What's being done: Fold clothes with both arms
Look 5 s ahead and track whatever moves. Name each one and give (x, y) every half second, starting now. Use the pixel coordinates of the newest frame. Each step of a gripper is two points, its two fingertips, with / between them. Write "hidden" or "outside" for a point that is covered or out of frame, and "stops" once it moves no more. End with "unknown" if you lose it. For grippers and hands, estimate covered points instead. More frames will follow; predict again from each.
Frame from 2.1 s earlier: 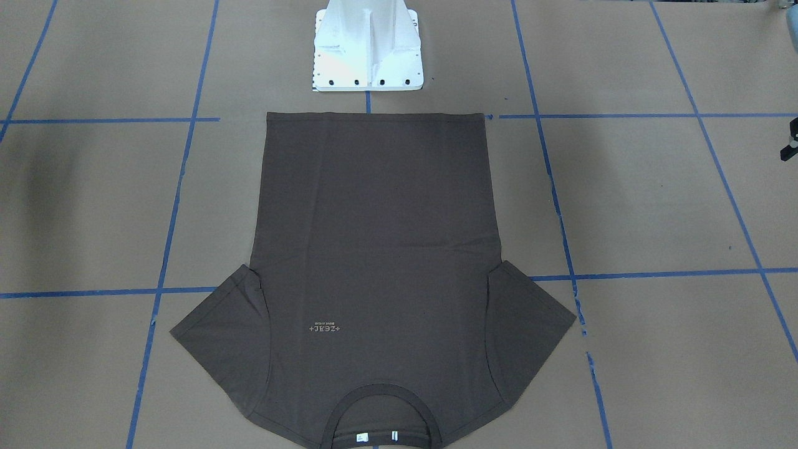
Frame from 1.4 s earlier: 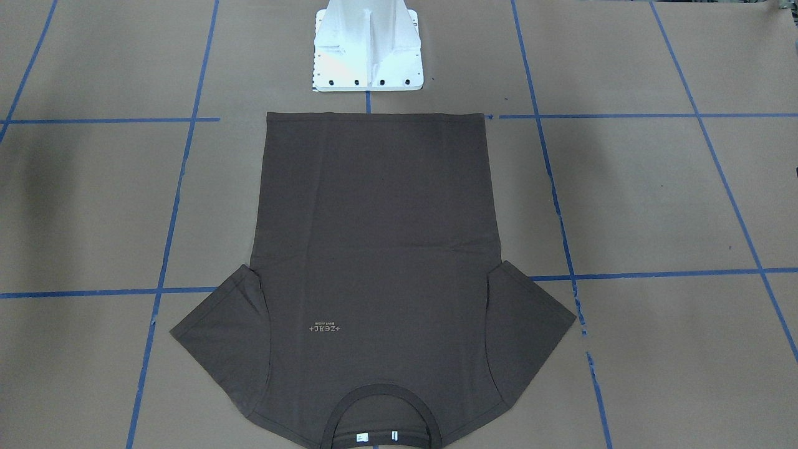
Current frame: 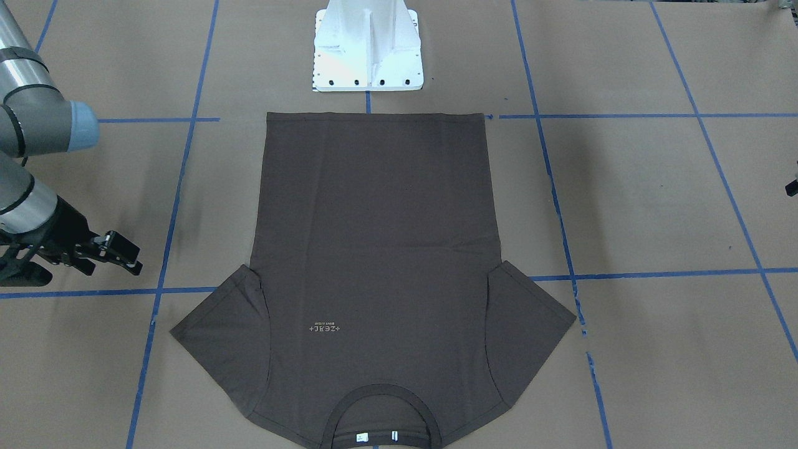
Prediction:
robot's left gripper: outside/(789, 194) outside/(785, 190) outside/(779, 186) outside/(777, 185) outside/(776, 183) outside/(773, 179) outside/(769, 171) outside/(766, 163) outside/(761, 167) (721, 215)/(681, 196) (596, 266)/(555, 263)
robot's right gripper: (138, 271)/(94, 271) (183, 309)/(142, 305) (194, 330)/(156, 325) (188, 333)/(165, 329) (192, 333)/(169, 329) (191, 333)/(183, 332) (235, 328)/(234, 328) (295, 329)/(294, 329) (340, 338)/(315, 334) (349, 305)/(306, 298) (269, 268)/(227, 267)

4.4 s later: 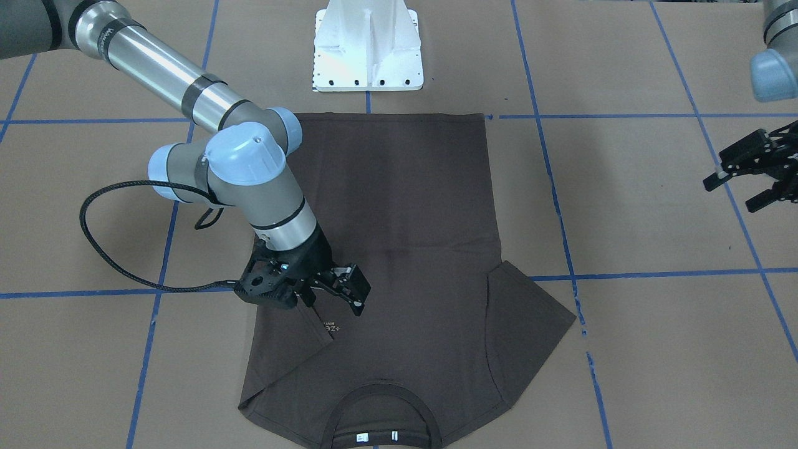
robot's left gripper: (745, 209)/(705, 189) (602, 257)/(561, 253) (586, 301)/(547, 304) (582, 316)/(549, 318) (577, 314)/(549, 316) (569, 315)/(549, 316) (544, 312)/(543, 312) (519, 308)/(518, 308) (457, 308)/(456, 308) (437, 298)/(427, 300) (422, 224)/(388, 224)
robot's right gripper: (359, 313)/(314, 305) (280, 269)/(238, 268) (246, 267)/(204, 267) (239, 269)/(197, 268) (238, 272)/(196, 270) (242, 274)/(200, 272) (244, 276)/(202, 273) (242, 275)/(201, 272) (235, 271)/(194, 268) (243, 259)/(202, 257) (284, 164)/(250, 159)

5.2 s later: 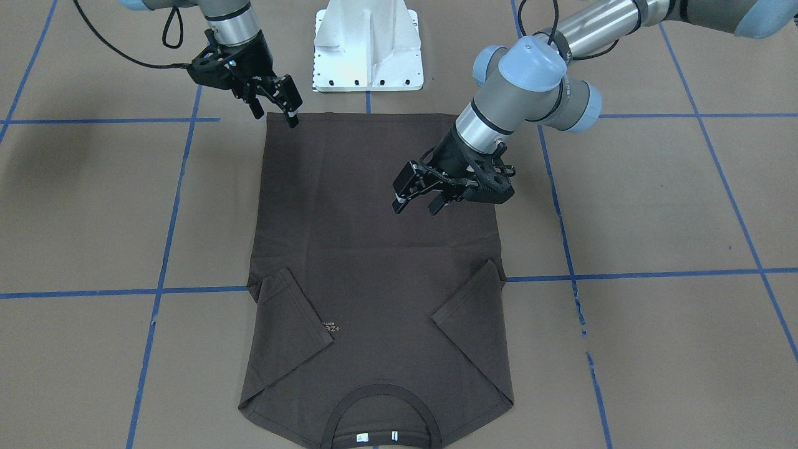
robot's left gripper: (428, 213)/(395, 211) (435, 216)/(402, 214) (437, 218)/(404, 216) (438, 219)/(405, 217) (441, 221)/(408, 219) (444, 221)/(411, 220) (466, 198)/(435, 198) (492, 142)/(464, 145) (491, 122)/(466, 128) (485, 115)/(463, 120) (483, 117)/(466, 121)
robot's right gripper: (294, 128)/(262, 120) (288, 106)/(261, 95) (284, 117)/(261, 104) (282, 119)/(267, 111) (278, 123)/(266, 115) (272, 121)/(271, 121) stops

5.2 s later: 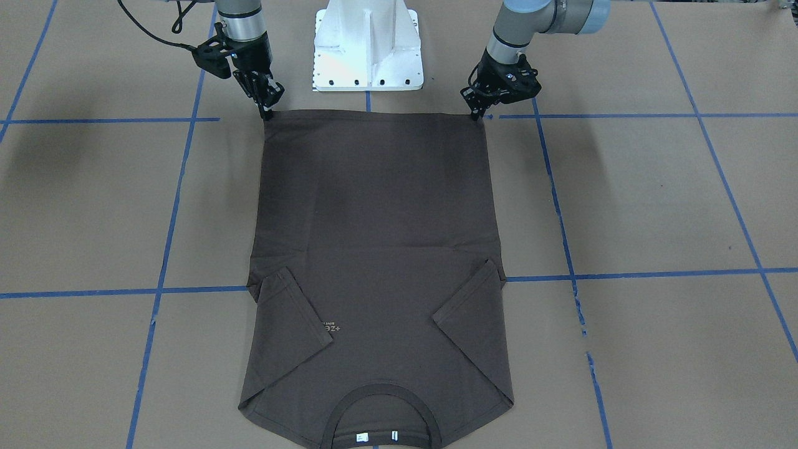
dark brown T-shirt: (377, 282) (375, 274) (373, 277) (370, 282) (367, 286) (368, 296) (369, 306) stops
robot's left gripper: (477, 119)/(471, 120) (463, 101)/(462, 101) (449, 65)/(448, 65) (440, 100)/(439, 100) (470, 207)/(469, 207) (496, 296)/(495, 296) (503, 336)/(502, 336) (506, 339)/(498, 341) (503, 322)/(475, 324) (488, 294)/(461, 293) (491, 291)/(464, 290)
robot's right gripper: (268, 120)/(267, 120) (265, 105)/(264, 105) (253, 74)/(252, 74) (260, 107)/(259, 107) (246, 195)/(245, 195) (236, 313)/(236, 312) (232, 355)/(231, 354) (235, 361)/(233, 360) (267, 357)/(244, 340) (282, 278)/(254, 259) (266, 230)/(243, 213)

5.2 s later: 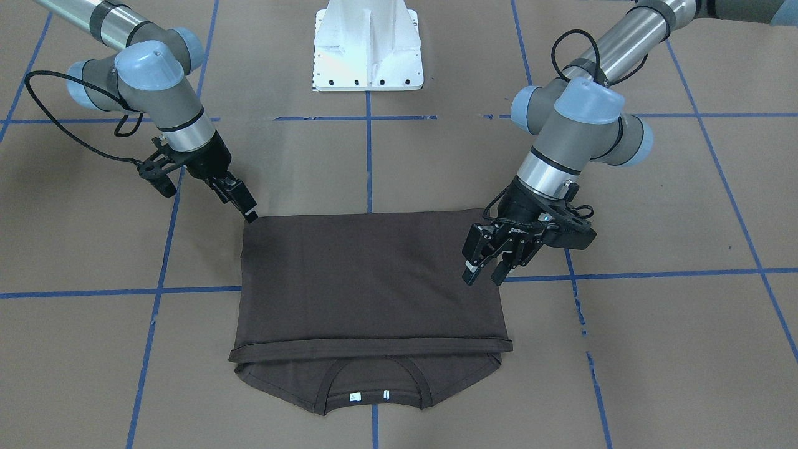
dark brown T-shirt: (369, 307) (369, 307) (369, 307) (369, 307) (351, 279) (326, 238) (300, 197) (299, 193) stops
robot's left gripper: (493, 284)/(466, 284) (496, 279)/(469, 278) (501, 278)/(474, 277) (503, 278)/(476, 277) (500, 276)/(474, 276) (488, 254)/(464, 252) (473, 225)/(449, 223) (473, 173)/(453, 172) (456, 152)/(438, 156) (445, 148)/(427, 152) (441, 148)/(423, 153)
robot's right gripper: (254, 221)/(231, 203) (267, 218)/(244, 201) (268, 231)/(249, 216) (256, 230)/(252, 227) (251, 215)/(251, 214) (243, 153)/(243, 152) (235, 81)/(234, 81) (249, 55)/(237, 50) (240, 88)/(214, 78) (236, 122)/(209, 114) (236, 125)/(209, 117)

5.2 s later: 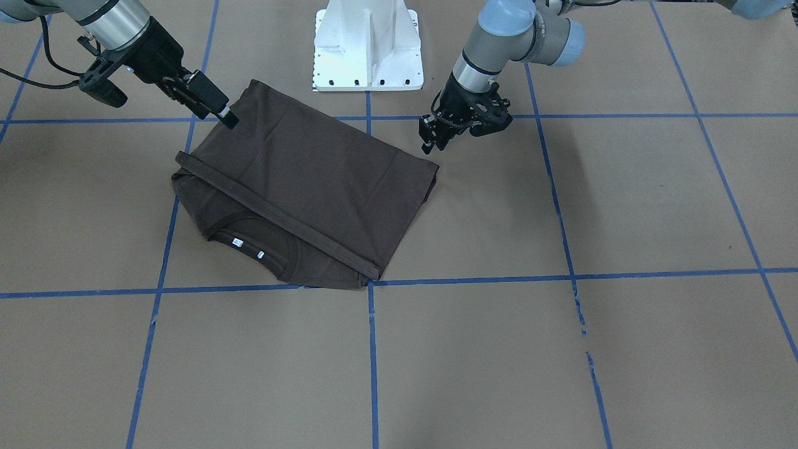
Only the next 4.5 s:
dark brown T-shirt: (301, 191) (301, 191) (302, 192) (319, 212) (337, 232) (349, 252) (358, 268) stops
robot's left gripper: (438, 149)/(423, 153) (435, 159)/(424, 162) (434, 168)/(425, 171) (442, 187)/(441, 188) (453, 277)/(452, 277) (446, 347)/(445, 347) (446, 352)/(428, 358) (482, 327)/(450, 336) (502, 320)/(473, 326) (504, 319)/(474, 325)
robot's right gripper: (235, 126)/(208, 118) (234, 127)/(208, 119) (233, 130)/(206, 121) (232, 132)/(206, 123) (239, 142)/(212, 134) (261, 159)/(232, 151) (308, 178)/(271, 170) (320, 164)/(278, 160) (325, 167)/(283, 164) (329, 169)/(287, 168)

